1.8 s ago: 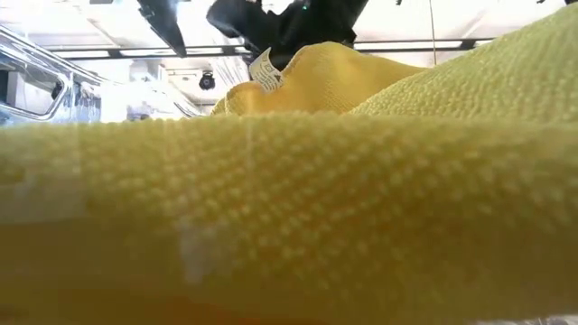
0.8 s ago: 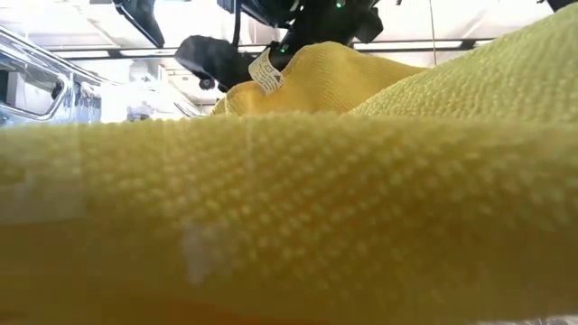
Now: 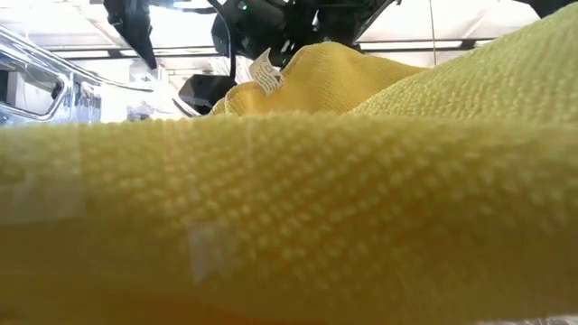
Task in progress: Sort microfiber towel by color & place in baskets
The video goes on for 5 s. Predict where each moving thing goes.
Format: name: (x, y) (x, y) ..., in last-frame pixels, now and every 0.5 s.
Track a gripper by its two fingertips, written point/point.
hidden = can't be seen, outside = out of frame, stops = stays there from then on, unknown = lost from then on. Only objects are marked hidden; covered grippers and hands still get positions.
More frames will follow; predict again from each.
green microfiber towel: hidden hidden hidden hidden (165, 79) (172, 72) (178, 79) (164, 94) (149, 105) (140, 107) (139, 107)
robot's left gripper: (155, 67)/(155, 66) (152, 62)/(152, 61) (150, 54)/(151, 52) (149, 53)/(150, 51) (140, 47)/(142, 46) (129, 39)/(131, 37) (122, 33)/(125, 31) (114, 32)/(116, 30) stops
robot's right gripper: (221, 231)/(228, 233) (210, 208)/(210, 208) (175, 130)/(175, 130) (174, 60)/(174, 60) outside outside outside (162, 49)/(162, 49) (151, 67)/(151, 68) (164, 68)/(171, 79) (175, 77)/(181, 88)

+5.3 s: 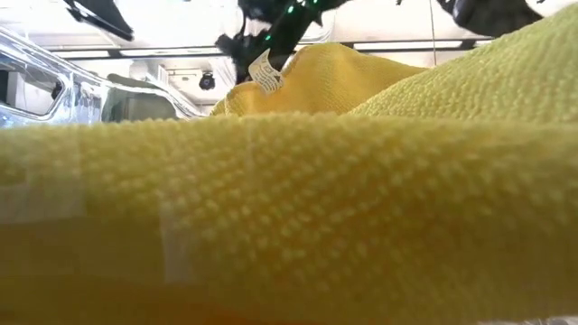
robot's left gripper: (133, 38)/(133, 34) (176, 54)/(176, 49) (203, 38)/(207, 29) (226, 27)/(231, 17) (227, 19)/(234, 8) (236, 20)/(244, 12) (234, 0)/outside outside (259, 1)/outside (249, 24)/(256, 20) (238, 77)/(247, 73)
robot's right gripper: (233, 105)/(241, 109) (316, 111)/(319, 112) (353, 104)/(352, 105) (385, 133)/(385, 133) (423, 161)/(424, 158) (419, 172)/(423, 170) (423, 197)/(428, 195) (431, 221)/(435, 217) (431, 221)/(433, 220) (412, 186)/(412, 186) (389, 87)/(389, 87)

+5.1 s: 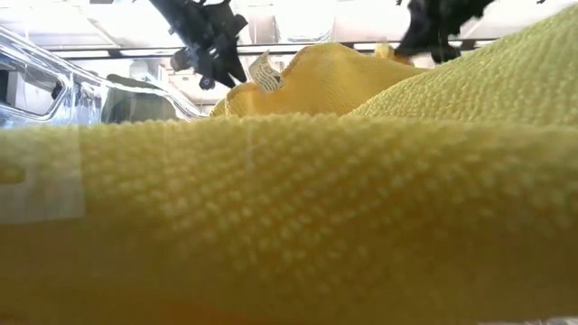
yellow microfiber towel: (390, 77) (374, 47) (352, 43) (330, 46) (307, 49) (308, 75) (316, 113) stops
robot's left gripper: (236, 84)/(245, 81) (236, 84)/(245, 81) (230, 89)/(238, 87) (221, 71)/(227, 67) (190, 25)/(194, 15) (187, 14)/outside (153, 12)/outside outside (25, 31)/outside outside outside
robot's right gripper: (388, 64)/(388, 64) outside outside outside outside outside outside (363, 37)/(365, 42) (339, 65)/(343, 67) (350, 60)/(353, 62) (366, 41)/(367, 43)

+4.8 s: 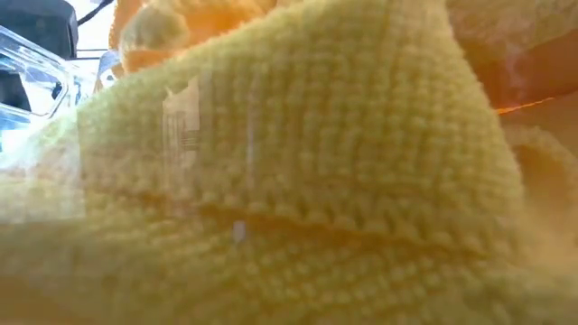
yellow microfiber towel: hidden hidden hidden hidden hidden hidden hidden hidden (98, 45) (104, 43) (114, 41)
robot's left gripper: outside outside outside outside outside outside outside (95, 72)/(95, 72) outside outside outside
robot's right gripper: (362, 52)/(364, 54) (371, 26)/(372, 30) (373, 23)/(374, 26) (374, 22)/(375, 25) (375, 22)/(375, 25) (375, 22)/(375, 25) (375, 22)/(375, 25) (374, 23)/(374, 26) (372, 25)/(371, 26) (369, 32)/(367, 33) (370, 33)/(369, 34)

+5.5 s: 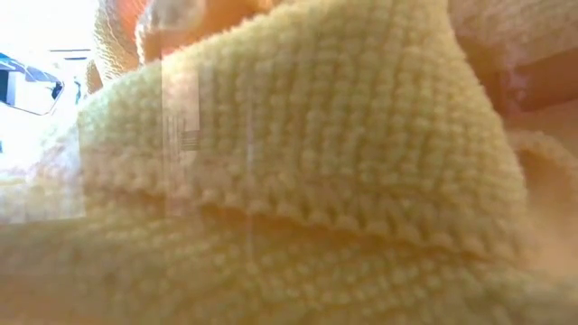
robot's left gripper: outside outside outside (241, 14)/(243, 9) (243, 25)/(246, 21) (236, 35)/(238, 33) stops
robot's right gripper: (371, 35)/(370, 36) (368, 31)/(369, 32) (391, 67)/(393, 69) (480, 101)/(480, 101) (524, 97)/(523, 98) (574, 97)/(570, 105) outside outside outside outside outside

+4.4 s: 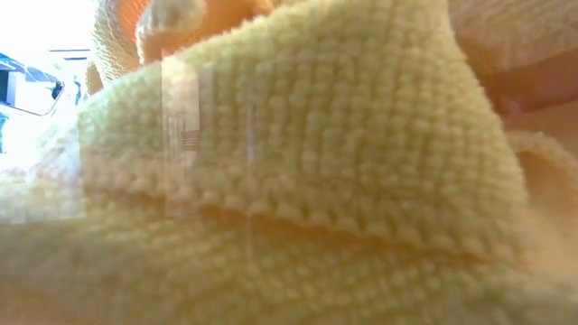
robot's left gripper: (237, 34)/(239, 31) (236, 35)/(239, 31) (235, 37)/(237, 34) (240, 32)/(243, 29) (260, 40)/(268, 32) (260, 42)/(272, 31) (258, 46)/(268, 37) (261, 44)/(262, 44) (253, 48)/(253, 48) (209, 60)/(209, 60) (157, 44)/(157, 44)
robot's right gripper: outside outside (434, 147)/(434, 148) (350, 50)/(350, 50) (317, 69)/(317, 69) (284, 28)/(284, 29) (268, 23)/(269, 23) (269, 22)/(270, 22) (285, 37)/(289, 40) (313, 58)/(320, 58) (322, 68)/(329, 67)

